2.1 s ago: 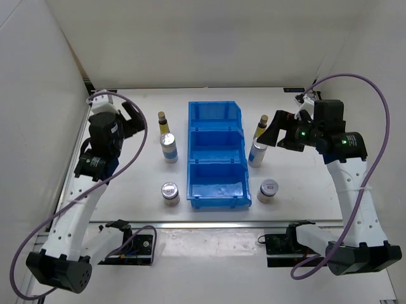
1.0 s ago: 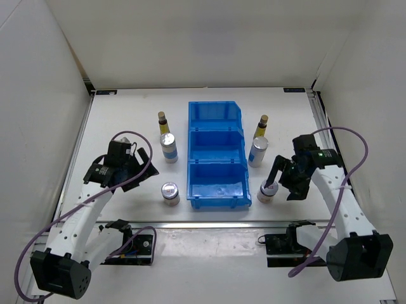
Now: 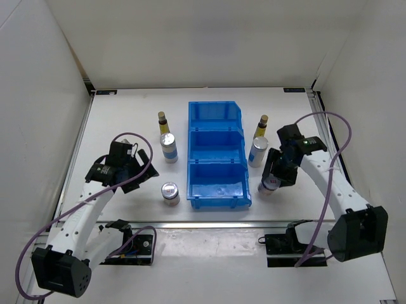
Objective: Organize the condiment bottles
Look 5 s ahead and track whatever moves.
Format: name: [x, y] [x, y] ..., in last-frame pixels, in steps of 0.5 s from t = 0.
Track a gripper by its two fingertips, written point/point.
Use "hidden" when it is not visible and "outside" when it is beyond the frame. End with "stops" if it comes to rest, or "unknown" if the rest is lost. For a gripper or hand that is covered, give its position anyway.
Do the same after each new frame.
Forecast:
short silver-lidded jar: [269, 185] [245, 169] [230, 178] stops
short silver-lidded jar: [171, 194] [171, 194] [171, 194] [171, 194] [171, 194] [171, 198] [171, 198] [171, 198] [171, 191] [180, 159] [208, 163]
robot's left gripper: [139, 185]/[157, 174] [138, 184]/[156, 173] [139, 184]/[157, 173] [151, 189]/[171, 183] [161, 188]/[178, 186] [164, 168]/[170, 167] [155, 184]/[178, 181] [160, 196]/[181, 192] [162, 195]/[179, 193] [171, 149]/[188, 146] [200, 159]/[217, 160]
robot's right gripper: [263, 179]/[278, 185] [235, 166]/[251, 168] [223, 174]/[238, 175] [220, 170]/[243, 171] [221, 166]/[243, 167] [225, 166]/[248, 167] [227, 168]/[250, 168] [227, 169]/[250, 169] [228, 169]/[251, 169] [231, 170]/[254, 171] [239, 165]/[263, 168]

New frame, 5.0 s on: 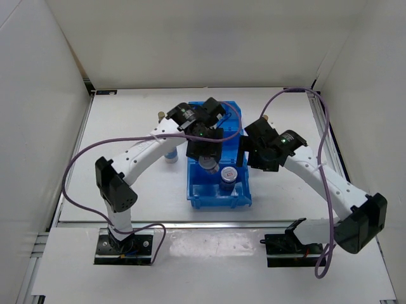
short silver-lidded jar: [209, 163] [201, 183] [200, 187] stops
tall shaker with blue label: [258, 152] [258, 152] [258, 152] [258, 152] [259, 152] [251, 132] [229, 142] [230, 146] stops
tall shaker with blue label: [169, 148] [169, 148] [169, 148] [169, 148] [169, 148] [169, 148] [169, 148] [169, 148] [169, 148] [171, 139] [176, 118]
robot's left gripper: [200, 160]/[217, 161] [192, 181]/[209, 183] [190, 183]/[211, 186] [192, 153]/[217, 154] [151, 144]/[176, 139] [138, 153]/[162, 147] [141, 148]/[164, 143] [150, 151]/[172, 148] [157, 148]/[178, 146] [159, 143]/[173, 141] [164, 116]/[180, 113]
robot's right gripper: [239, 165]/[263, 168] [244, 167]/[268, 171] [253, 144]/[276, 147] [251, 142]/[273, 145] [254, 143]/[268, 144] [244, 121]/[259, 122] [223, 135]/[238, 135] [221, 138]/[242, 138] [233, 125]/[257, 127] [241, 137]/[266, 139] [248, 141]/[273, 141]

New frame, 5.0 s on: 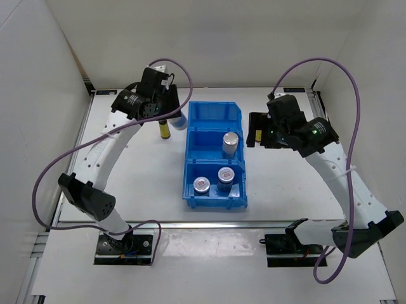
tall shaker with blue label: [176, 118] [196, 135] [201, 147] stops
small yellow-label bottle: [261, 129] [261, 129] [261, 129] [261, 129] [261, 129] [261, 129] [261, 128] [260, 126] [241, 95] [230, 109] [231, 118]
robot's left gripper: [164, 116]/[180, 113] [193, 136]/[209, 137] [191, 142]/[210, 143] [185, 131]/[208, 130] [143, 137]/[167, 132] [125, 151]/[147, 148] [124, 155]/[147, 151] stops
robot's right gripper: [248, 141]/[273, 141] [258, 143]/[283, 146] [260, 162]/[283, 167] [251, 178]/[259, 181] [250, 148]/[270, 154] [259, 122]/[272, 126] [262, 121]/[269, 123] [263, 120]/[269, 121] [246, 87]/[252, 88] [227, 110]/[233, 110] [231, 114]/[237, 113]

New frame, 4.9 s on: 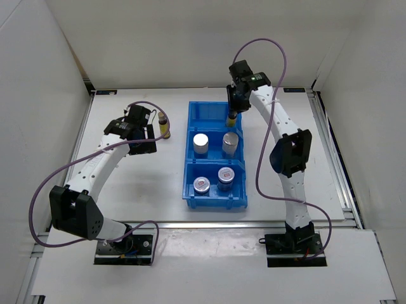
small yellow-label bottle: [164, 125] [164, 125] [164, 125] [164, 125] [164, 125] [164, 122] [176, 100] [202, 110] [200, 120] stops
robot's left gripper: [126, 155]/[148, 152] [130, 139]/[152, 135] [147, 116]/[167, 113] [151, 116]/[167, 113] [155, 116]/[166, 114] [158, 113]/[165, 112] [173, 93]/[180, 91] [196, 103]/[204, 102] [196, 114]/[203, 114] [191, 110]/[210, 110] [153, 104]/[176, 102]
robot's right gripper: [231, 113]/[237, 112] [226, 113]/[246, 111] [242, 112]/[267, 112] [243, 134]/[267, 134] [245, 135]/[269, 134] [247, 135]/[271, 134] [250, 140]/[274, 139] [259, 144]/[283, 144] [260, 149]/[284, 149] [258, 152]/[282, 153] [251, 161]/[272, 165]

